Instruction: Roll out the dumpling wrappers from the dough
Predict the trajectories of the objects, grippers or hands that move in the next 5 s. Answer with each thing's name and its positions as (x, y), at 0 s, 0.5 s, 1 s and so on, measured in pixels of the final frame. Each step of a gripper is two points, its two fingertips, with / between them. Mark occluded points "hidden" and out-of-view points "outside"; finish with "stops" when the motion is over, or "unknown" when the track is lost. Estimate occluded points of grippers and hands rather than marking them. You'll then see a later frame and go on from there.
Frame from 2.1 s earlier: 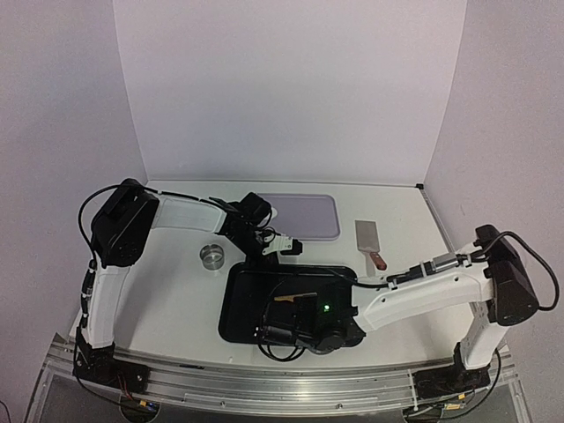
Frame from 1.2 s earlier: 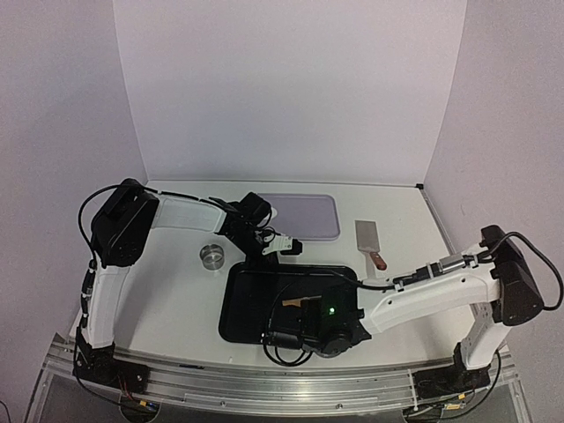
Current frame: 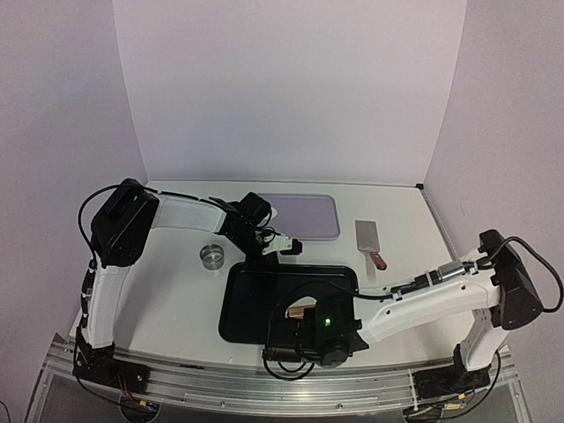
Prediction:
wooden dough roller: (306, 320) (308, 306) hidden hidden hidden (301, 314) (300, 318) (298, 320) hidden hidden hidden
robot's right gripper: (321, 328)/(320, 318) (319, 319)/(319, 309) (318, 305)/(318, 296) (301, 301)/(299, 290) (314, 326)/(310, 316) (306, 328)/(303, 318) (315, 343)/(312, 333) (307, 332)/(305, 323) (324, 351)/(323, 341) (308, 313)/(307, 302) (311, 325)/(309, 316)

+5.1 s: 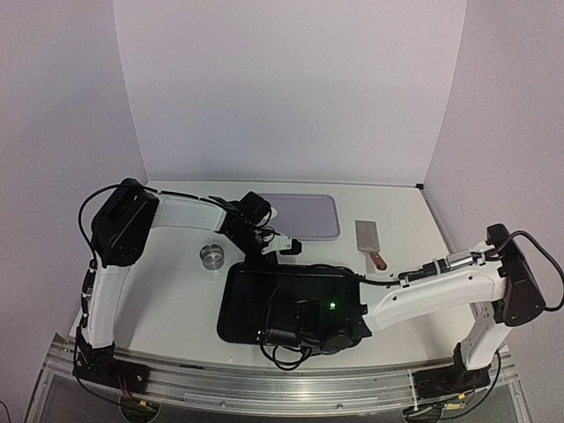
robot's right gripper: (312, 327)/(310, 317) (309, 319)/(309, 309) (314, 325)/(312, 315) (314, 332)/(313, 322) (314, 316)/(314, 306) (314, 324)/(314, 314) (312, 309)/(312, 299) (316, 324)/(315, 314) (313, 307)/(313, 297) (315, 316)/(316, 307) (314, 300)/(315, 291)

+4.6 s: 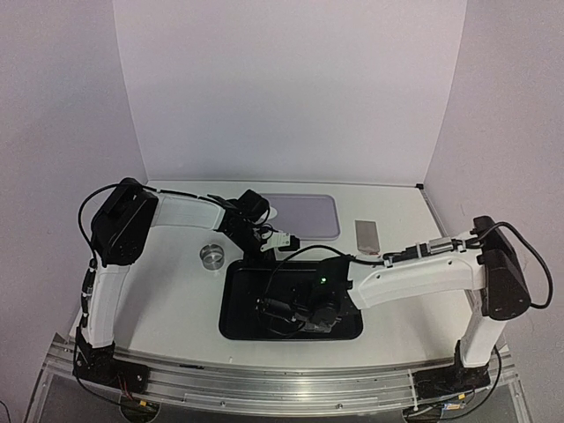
robot's right gripper: (314, 307)/(315, 297) (313, 293)/(314, 283) (299, 298)/(298, 288) (310, 329)/(308, 319) (307, 330)/(306, 320) (284, 299)/(282, 288) (302, 315)/(299, 306) (297, 305)/(294, 296) (307, 327)/(305, 317) (301, 315)/(300, 305) (322, 338)/(321, 328)

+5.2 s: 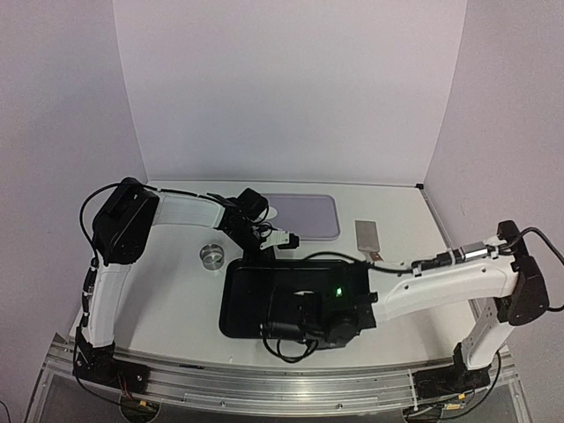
robot's right gripper: (320, 320)/(319, 309) (314, 293)/(312, 283) (322, 318)/(321, 308) (320, 307)/(320, 297) (321, 321)/(321, 311) (289, 283)/(288, 273) (307, 318)/(304, 308) (299, 302)/(297, 293) (309, 325)/(307, 315) (314, 337)/(312, 328) (322, 333)/(321, 323)

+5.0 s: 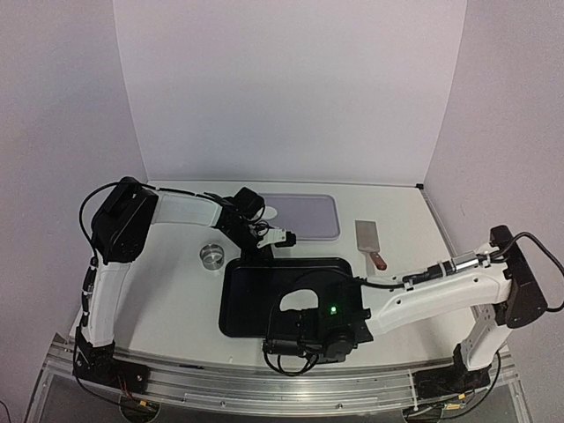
wooden dough roller: hidden hidden hidden hidden hidden (302, 308) (307, 326) hidden (424, 200) (427, 220) (426, 230)
robot's right gripper: (322, 336)/(321, 326) (307, 288)/(307, 277) (312, 313)/(312, 303) (310, 298)/(311, 288) (313, 312)/(313, 302) (312, 321)/(312, 311) (321, 337)/(321, 327) (353, 214)/(358, 204) (421, 195)/(426, 190) (424, 220)/(428, 214) (420, 228)/(426, 224)

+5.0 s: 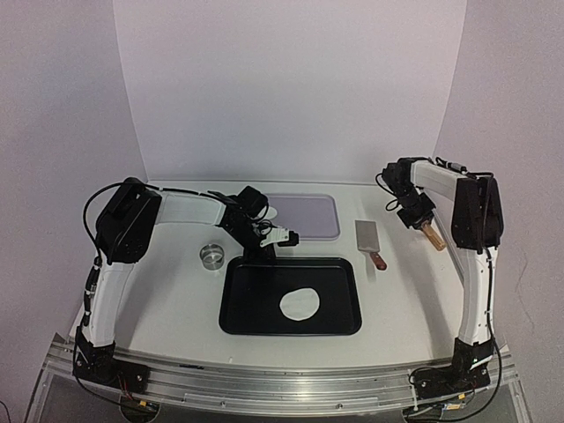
wooden dough roller: (426, 230) (423, 235) (420, 238) (419, 239) (435, 244) stops
robot's left gripper: (273, 261)/(273, 263) (273, 261)/(273, 263) (273, 261)/(273, 263) (273, 261)/(273, 263) (273, 260)/(273, 263) (273, 260)/(273, 263) (272, 259)/(272, 263) (277, 240)/(278, 254) (211, 196)/(221, 211) (199, 240)/(208, 251) (204, 249)/(204, 249)
robot's right gripper: (420, 228)/(425, 224) (418, 232)/(424, 228) (402, 239)/(414, 233) (394, 241)/(410, 234) (389, 251)/(406, 244) (383, 226)/(402, 222) (367, 223)/(391, 220) (353, 222)/(378, 218) (316, 220)/(342, 217) (297, 230)/(322, 226) (296, 231)/(321, 228)

